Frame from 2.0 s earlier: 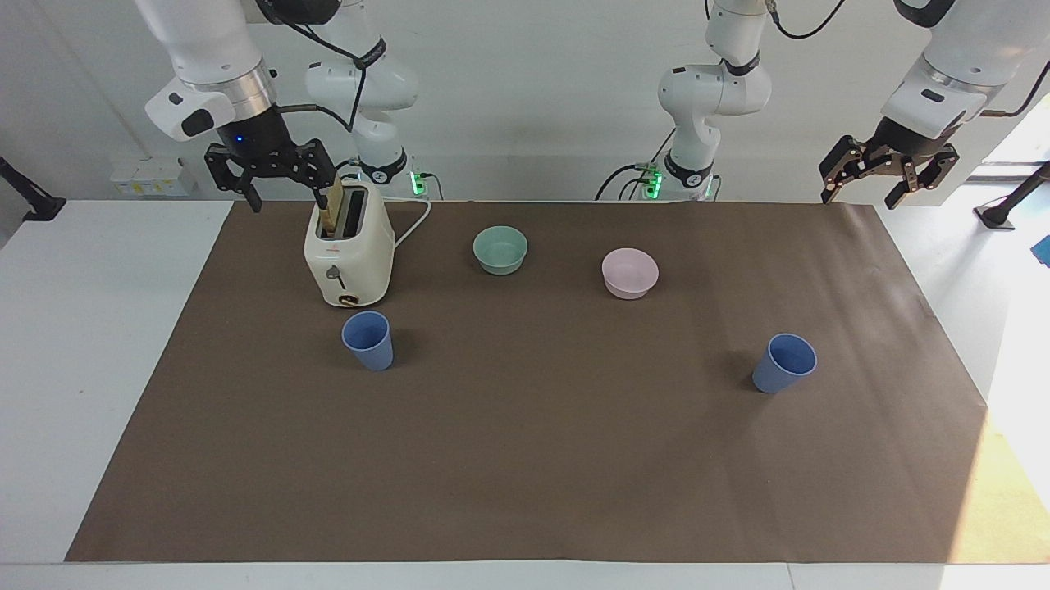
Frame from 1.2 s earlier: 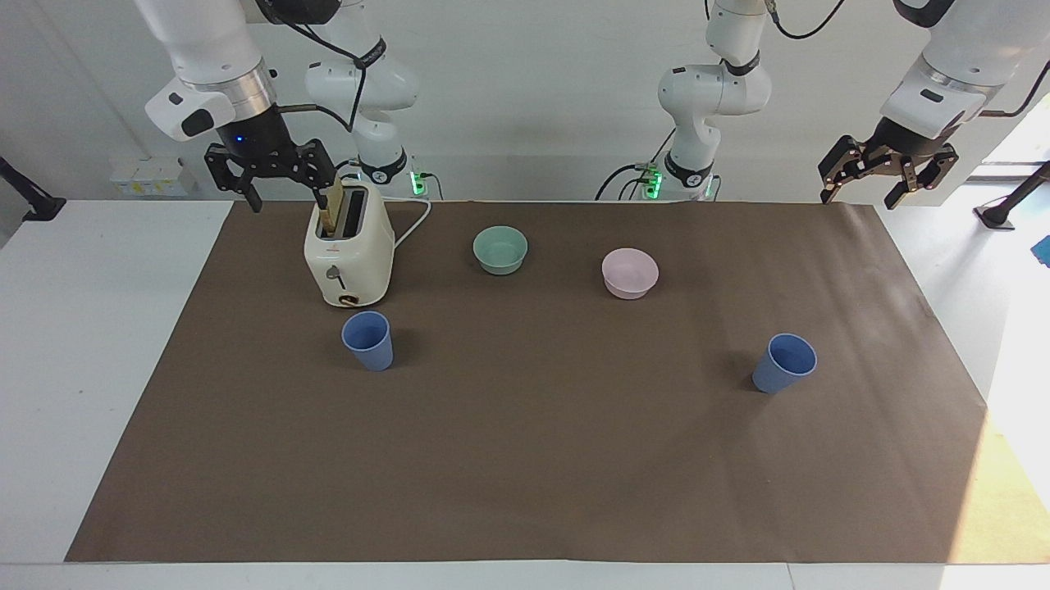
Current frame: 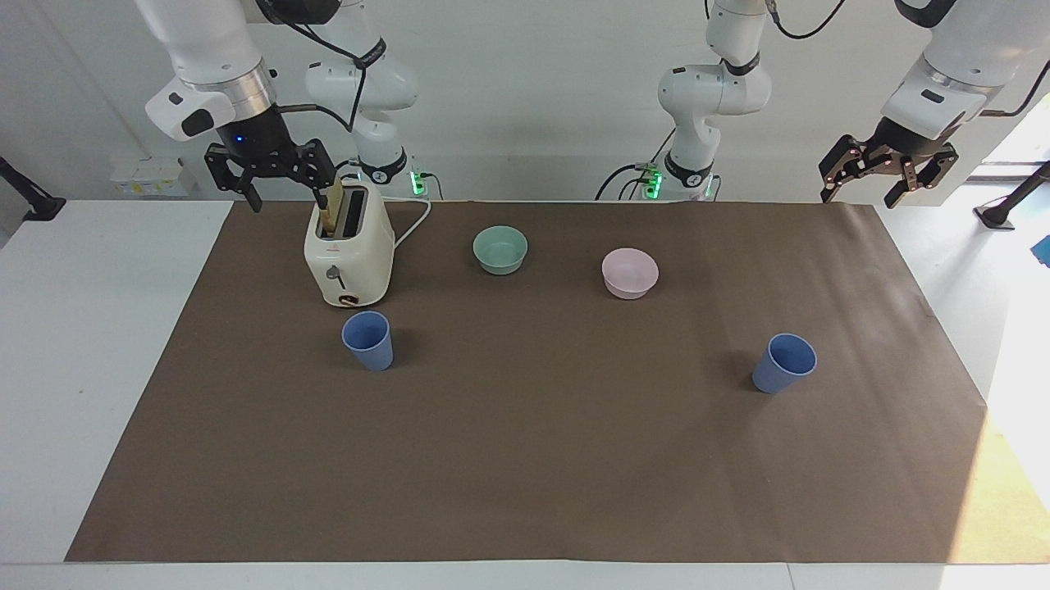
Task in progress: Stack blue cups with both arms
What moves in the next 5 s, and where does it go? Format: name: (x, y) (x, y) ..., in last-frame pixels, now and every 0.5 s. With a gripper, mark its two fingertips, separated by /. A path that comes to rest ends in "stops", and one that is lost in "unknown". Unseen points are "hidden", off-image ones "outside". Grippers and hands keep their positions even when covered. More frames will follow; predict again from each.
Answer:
robot's left gripper: (829, 198)/(889, 202) (829, 198)/(889, 202) (828, 197)/(889, 203) (828, 196)/(889, 203) (828, 196)/(889, 203) (828, 196)/(889, 203) (828, 196)/(888, 203) (827, 196)/(888, 203) (827, 196)/(887, 203) (819, 209)/(878, 216) (807, 251)/(863, 257)

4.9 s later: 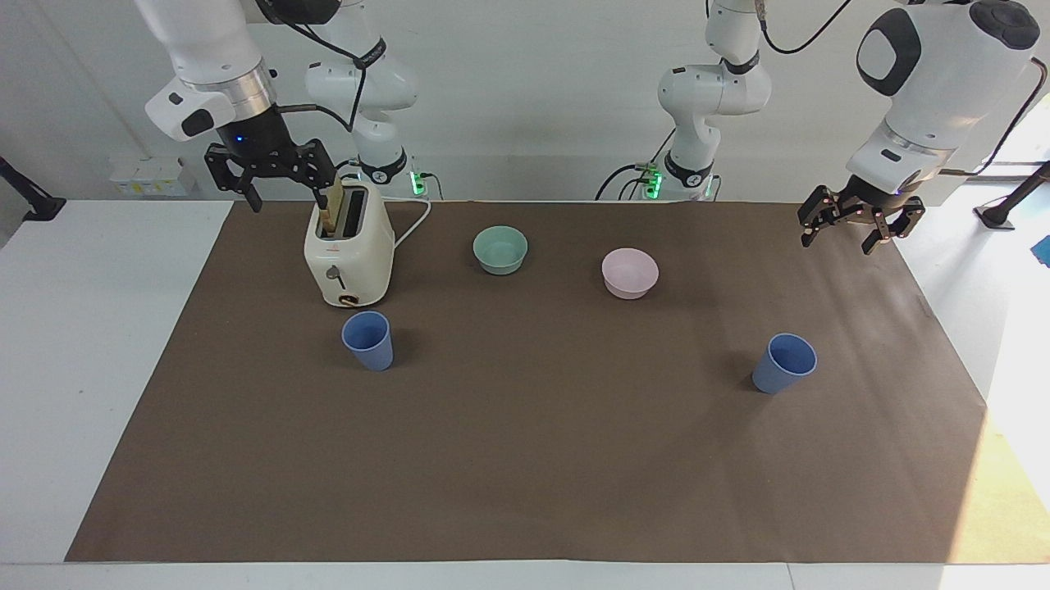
blue cup: (784, 362) (784, 362) (784, 362) (784, 362) (784, 362) (778, 357) (721, 337) (621, 323) (555, 323) stops
robot's left gripper: (809, 243)/(866, 249) (810, 270)/(865, 276) (800, 303)/(852, 309) (796, 339)/(844, 344) (803, 360)/(831, 362) (797, 357)/(799, 357) (758, 334)/(760, 335) (637, 320)/(639, 320) (571, 320)/(573, 320) (559, 319)/(586, 319) (598, 310)/(644, 309)

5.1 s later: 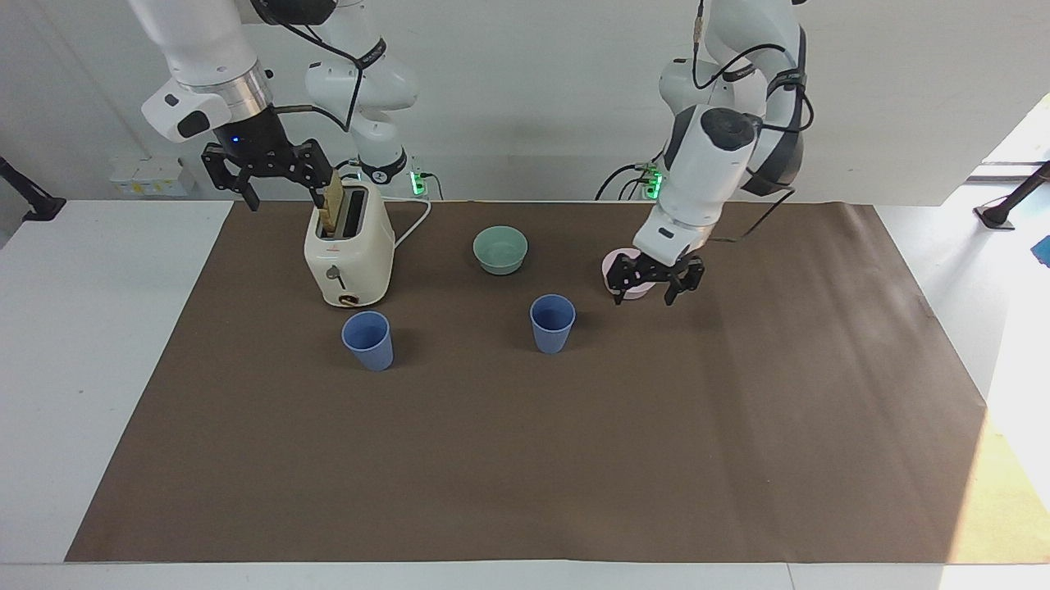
blue cup: (367, 339) (367, 339) (367, 339) (367, 339) (367, 339) (367, 339) (373, 335) (436, 313) (515, 288) (551, 283) (553, 291)
robot's left gripper: (622, 301)/(668, 302) (738, 258)/(790, 264) (815, 223)/(873, 228) (819, 227)/(878, 231) (814, 220)/(872, 224) stops
robot's right gripper: (258, 206)/(318, 204) (257, 206)/(318, 204) (277, 249)/(333, 248) (301, 305)/(351, 303) (317, 335)/(363, 333) (336, 338)/(358, 337) (347, 337)/(349, 337) (405, 305)/(407, 305) (510, 274)/(512, 275) (530, 279)/(533, 279) (526, 285)/(528, 285)

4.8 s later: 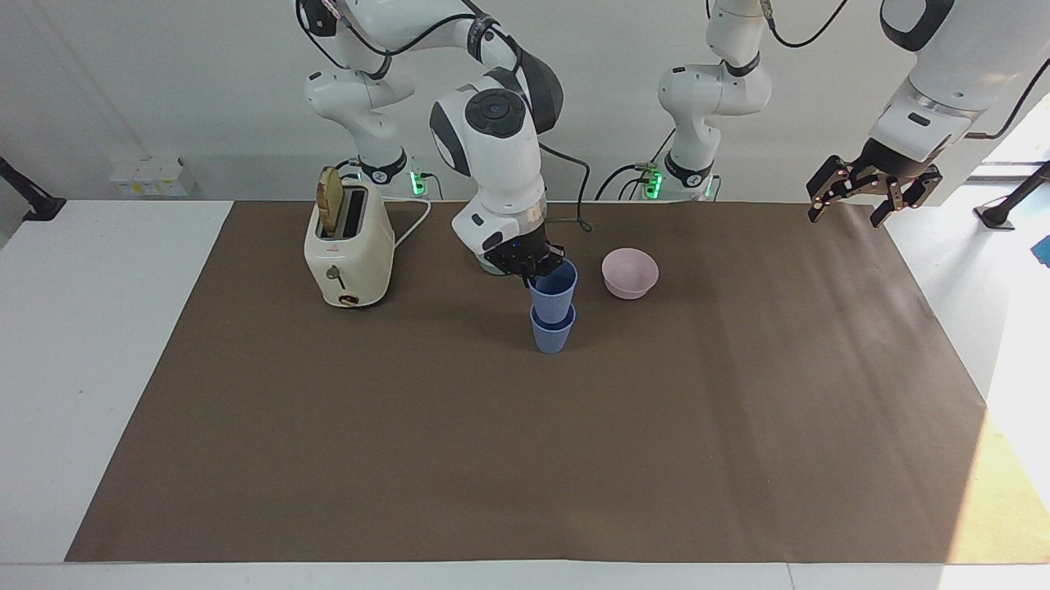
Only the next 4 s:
blue cup: (553, 290) (553, 293) (553, 303) (553, 318) stops
robot's right gripper: (528, 284)/(531, 284) (526, 287)/(529, 287) (531, 292)/(533, 292) (522, 301)/(550, 302) (495, 293)/(546, 296) (405, 248)/(463, 254) (310, 217)/(372, 219) (289, 232)/(348, 232) (277, 232)/(338, 231)

